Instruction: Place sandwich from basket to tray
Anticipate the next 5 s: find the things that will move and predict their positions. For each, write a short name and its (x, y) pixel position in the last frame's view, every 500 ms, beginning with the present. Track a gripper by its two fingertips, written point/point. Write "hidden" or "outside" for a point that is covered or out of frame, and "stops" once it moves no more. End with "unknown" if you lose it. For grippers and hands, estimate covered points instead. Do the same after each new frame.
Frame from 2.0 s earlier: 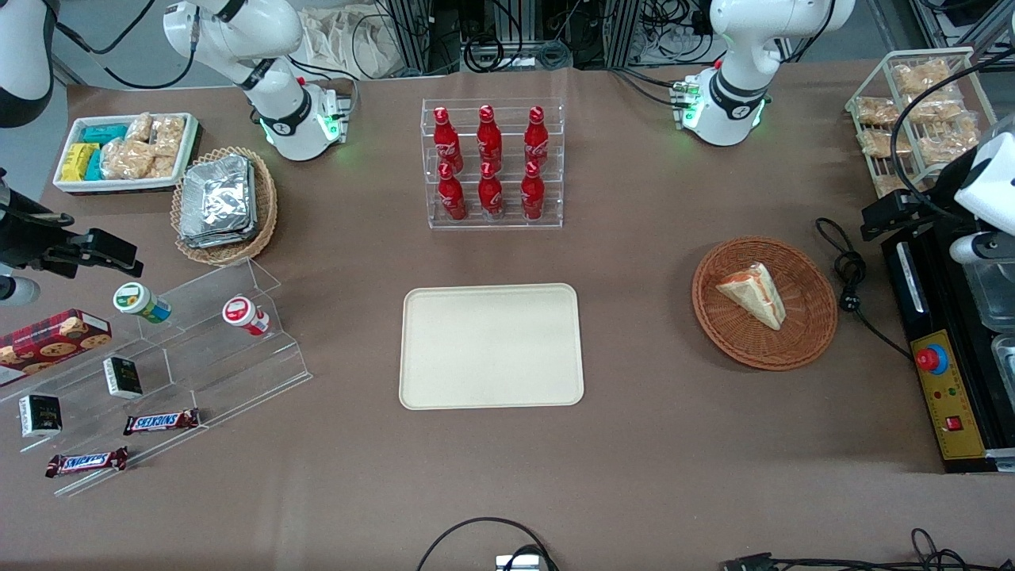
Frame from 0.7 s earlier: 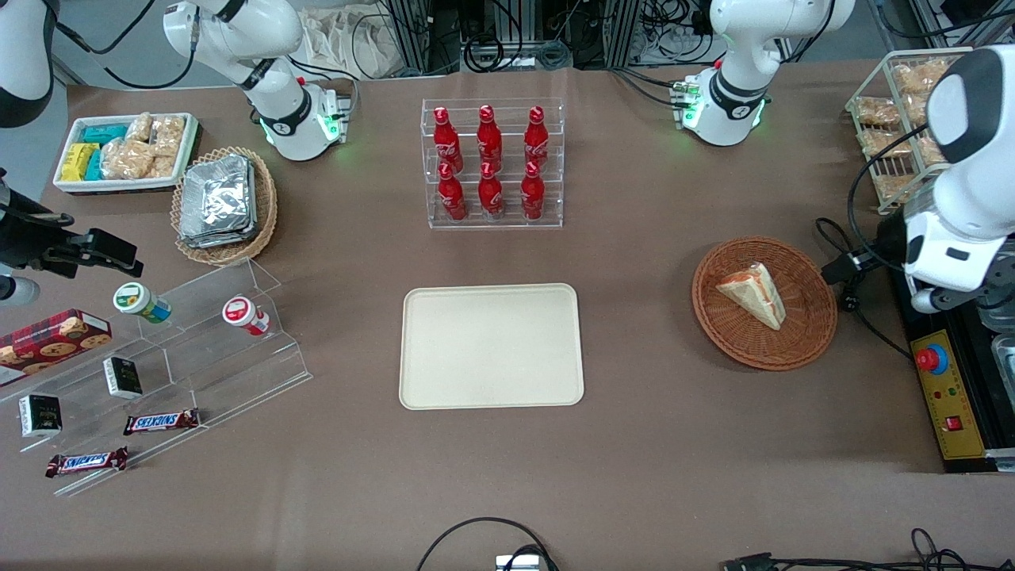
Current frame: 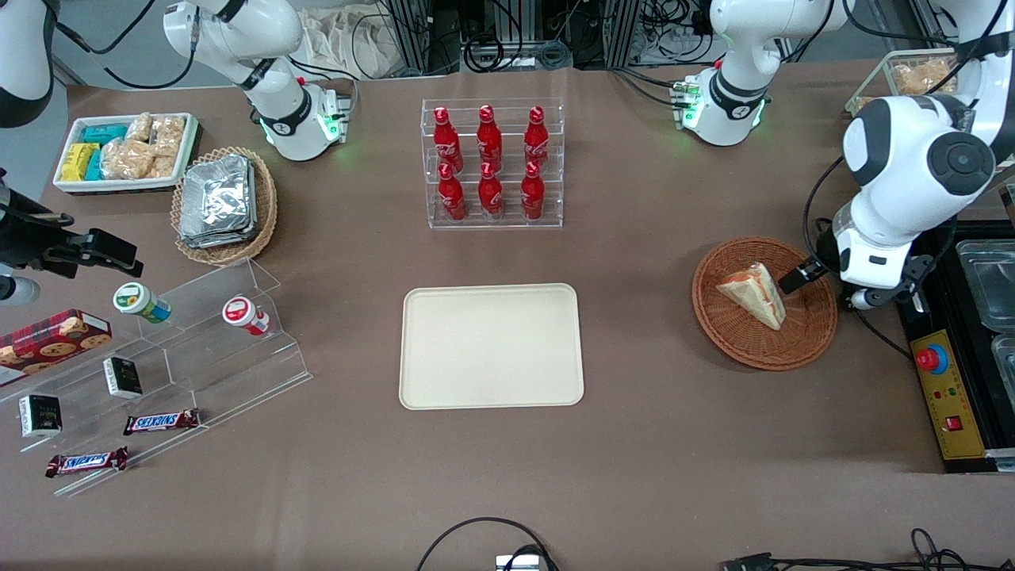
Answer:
wrapped triangular sandwich: (755, 293) (755, 293) (755, 293) (755, 293) (755, 294) (752, 299) (752, 300) (765, 294) (778, 293) (745, 303) (690, 316)
gripper: (785, 288)/(823, 264) (764, 294)/(798, 270) (751, 300)/(782, 277) (743, 303)/(773, 280) (734, 303)/(763, 280) (736, 299)/(752, 287) (739, 291)/(749, 285) (755, 275)/(768, 274) (773, 272)/(787, 273) (736, 277)/(751, 281) (683, 290)/(698, 294)

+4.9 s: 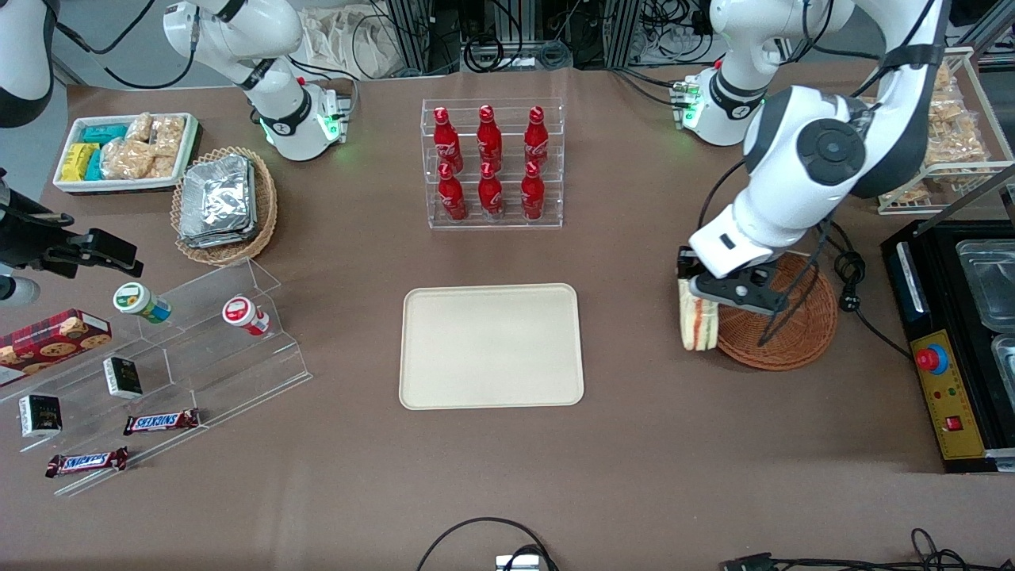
wrapped triangular sandwich: (698, 314) (653, 327) (618, 330) (589, 334) (560, 338) (547, 336) stops
gripper: (694, 288)/(709, 292) (647, 299)/(662, 303) (611, 300)/(625, 303) (571, 308)/(585, 311) (545, 317)/(558, 320) (539, 315)/(552, 318) (540, 315)/(554, 318) (527, 311)/(567, 319) (525, 329)/(568, 333) (556, 360)/(606, 355) (641, 371)/(696, 355)

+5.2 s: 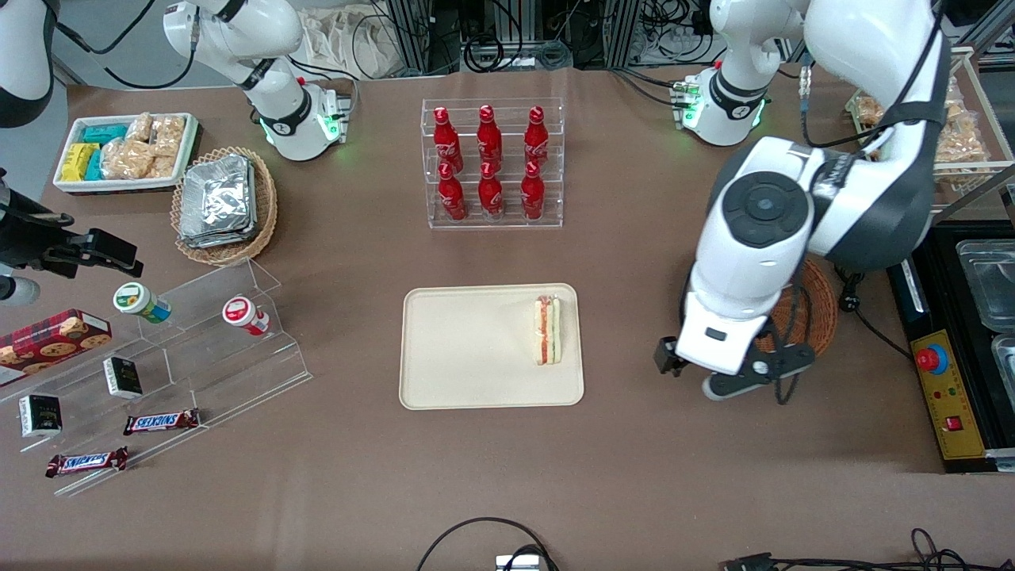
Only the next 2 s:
gripper: (676, 371)/(732, 351) (718, 367)/(774, 343) (795, 325)/(860, 309) (845, 269)/(915, 267) (859, 224)/(932, 226)

